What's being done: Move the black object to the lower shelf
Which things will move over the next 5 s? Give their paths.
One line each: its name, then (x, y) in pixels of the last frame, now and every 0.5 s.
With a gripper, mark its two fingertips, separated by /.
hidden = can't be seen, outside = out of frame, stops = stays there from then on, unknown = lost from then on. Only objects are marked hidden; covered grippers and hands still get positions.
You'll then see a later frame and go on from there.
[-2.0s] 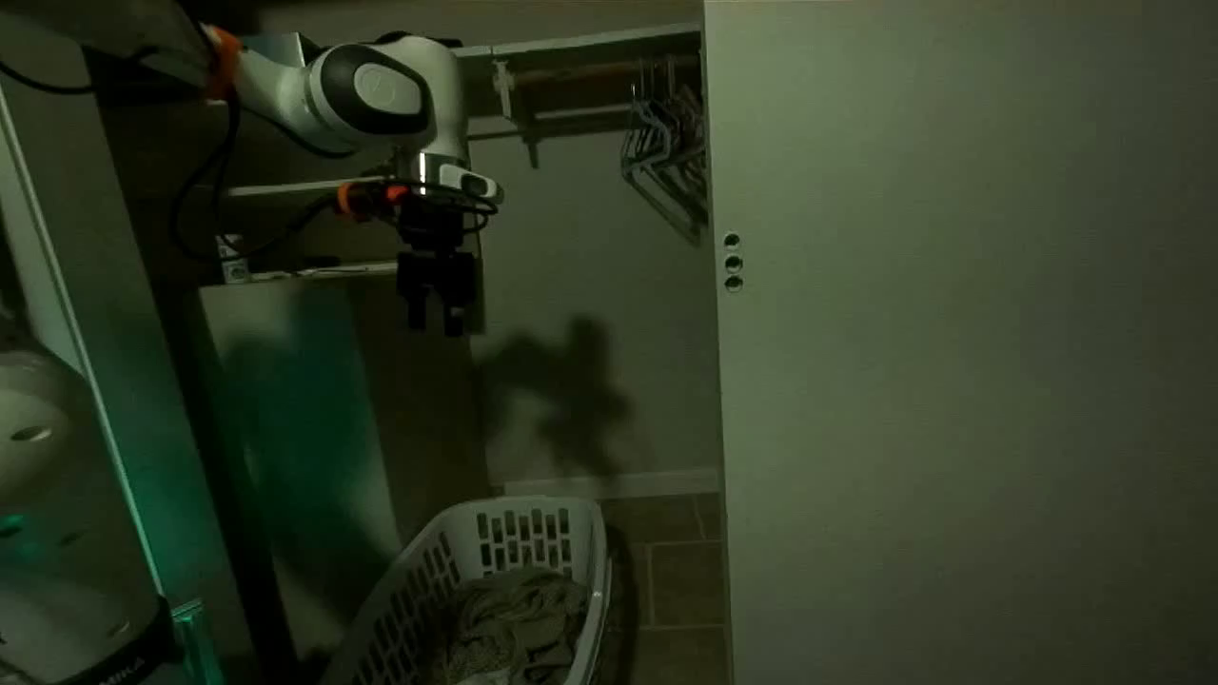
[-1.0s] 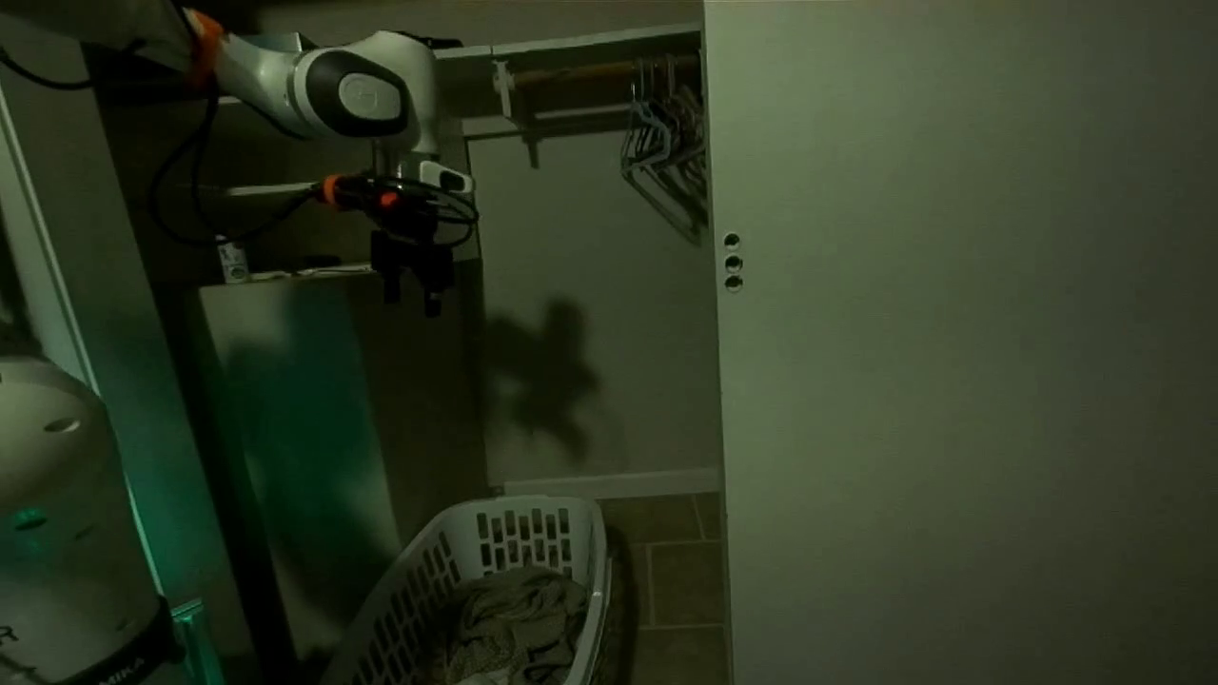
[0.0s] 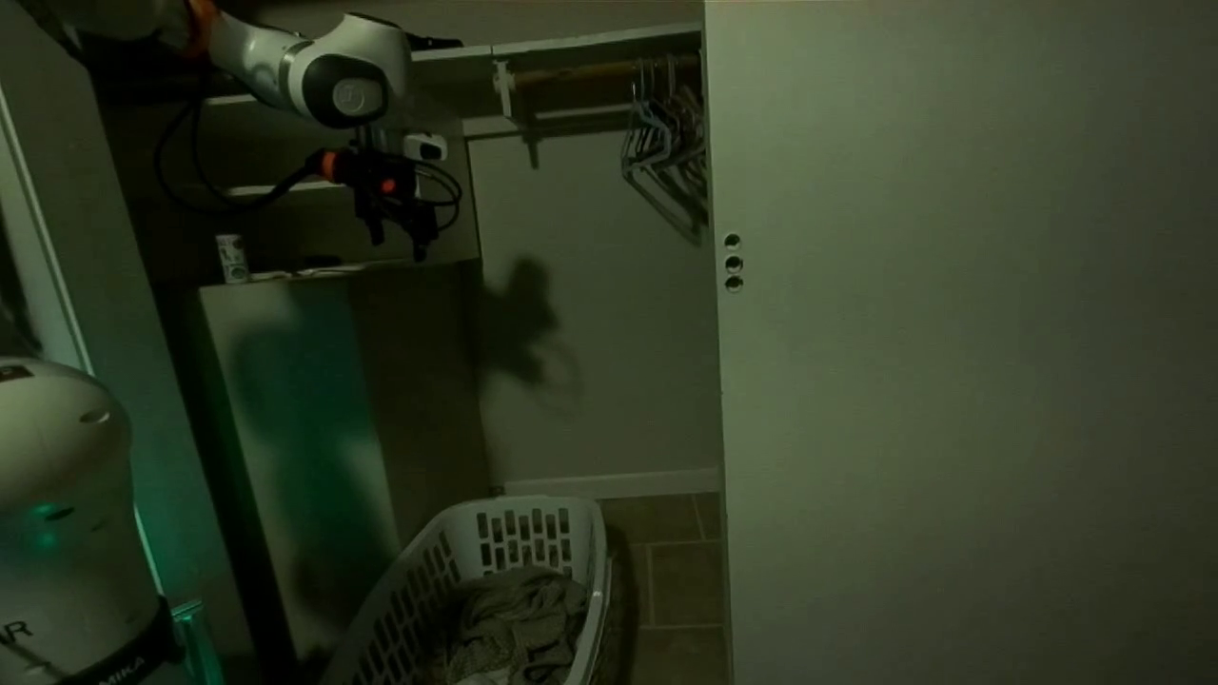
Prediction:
gripper: (420, 259)/(382, 245) (400, 212)/(365, 189) (400, 173)/(369, 144) (400, 161)/(369, 130) (406, 176)/(375, 146) (405, 178)/(376, 151) (400, 177)/(387, 166) (397, 166)/(395, 164) (364, 154)/(360, 151) (373, 163)/(358, 152) (394, 172)/(359, 150)

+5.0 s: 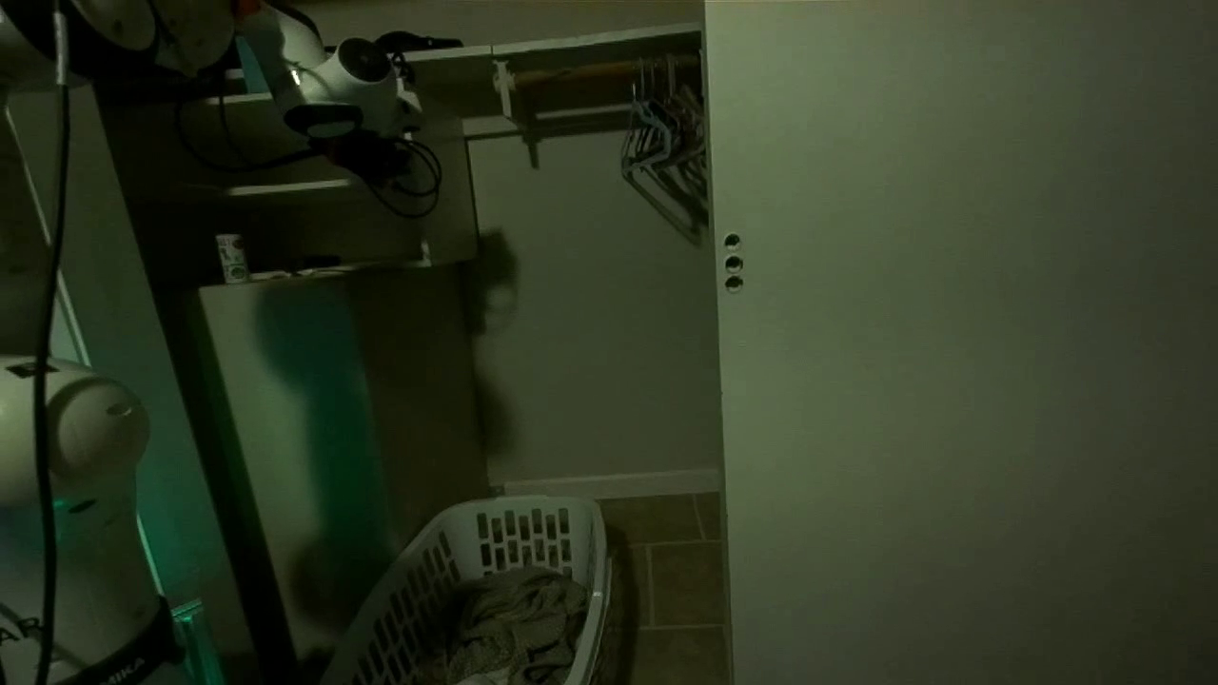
gripper: (394, 172)/(359, 150) (401, 173)/(362, 152) (405, 174)/(366, 154) (410, 177)/(374, 158) (409, 175)/(377, 159) (406, 173)/(392, 166) (403, 171)/(400, 170) (395, 167)/(392, 166) (375, 153)/(372, 152) (382, 153)/(363, 146) (388, 155)/(347, 146)

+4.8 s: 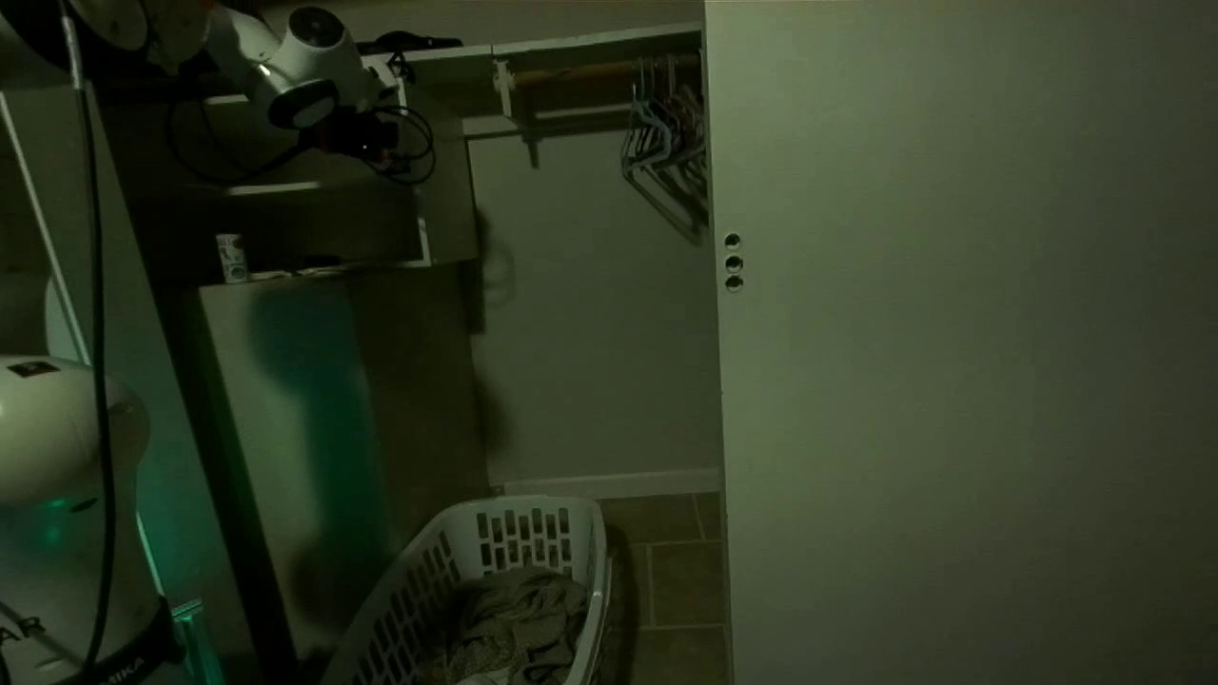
gripper: (386, 150)/(353, 142) (391, 157)/(350, 151) (401, 163)/(361, 156) (407, 169)/(369, 160) (409, 172)/(371, 162) (410, 176)/(387, 170) (406, 174)/(403, 173) (404, 172)/(404, 172) (398, 170)/(398, 170) (392, 163)/(392, 163) (384, 163)/(384, 163)

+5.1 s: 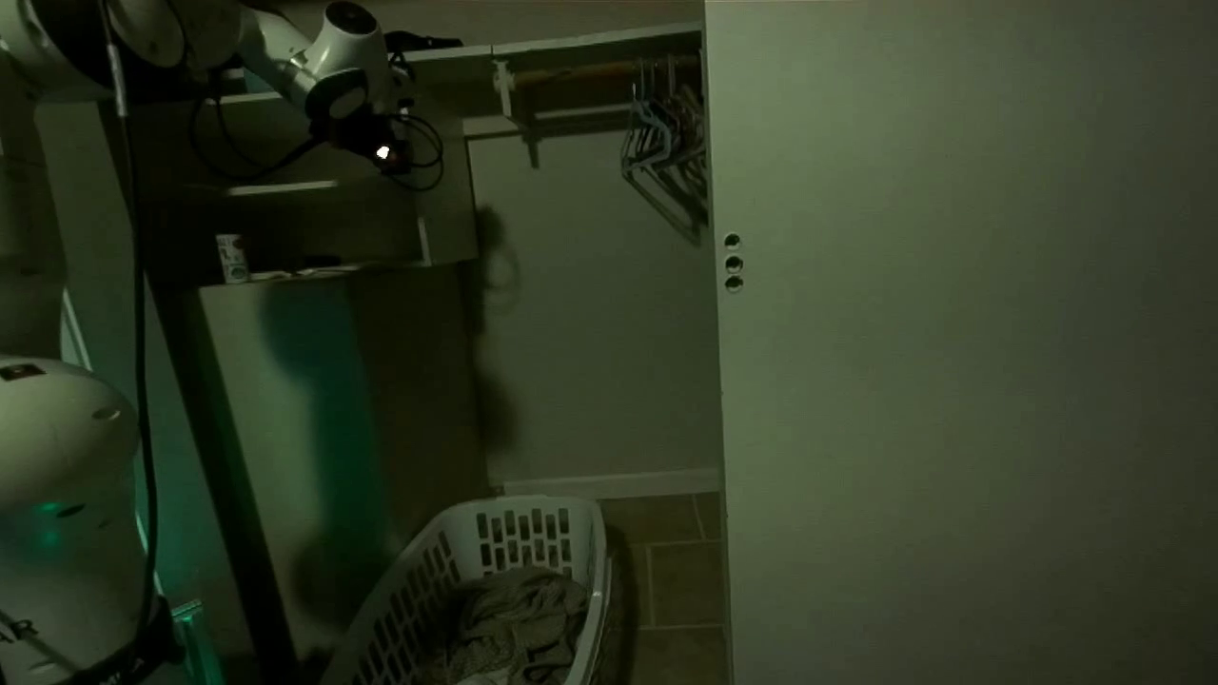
small black object: (392, 167) (392, 167) (392, 167) (392, 167) (392, 167) (392, 167) (392, 167) (387, 161) (376, 160) (363, 177) (358, 207)
gripper: (378, 163)/(378, 163) (350, 161)/(349, 161) (364, 163)/(346, 157) (387, 159)/(349, 148) (398, 167)/(358, 155) (402, 172)/(380, 165) (399, 169)/(397, 169) (393, 161)/(393, 161) (378, 150)/(378, 150) (366, 167)/(365, 167) (359, 199)/(358, 199)

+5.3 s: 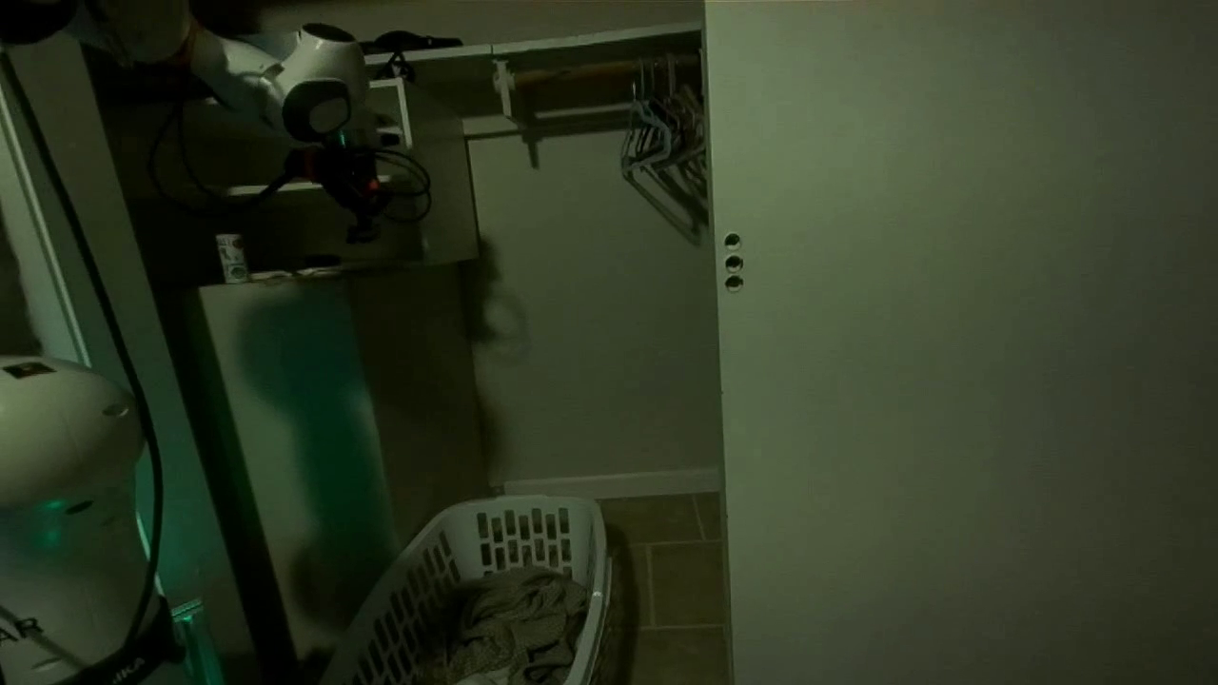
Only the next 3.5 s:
small black object: (362, 232) (377, 239) (393, 245) (405, 250) stops
gripper: (366, 226)/(365, 226) (397, 231)/(397, 231) (403, 241)/(403, 241) (407, 250)/(406, 250) (411, 252)/(410, 251) (417, 254)/(400, 249) (412, 237)/(374, 228) (397, 219)/(354, 209)

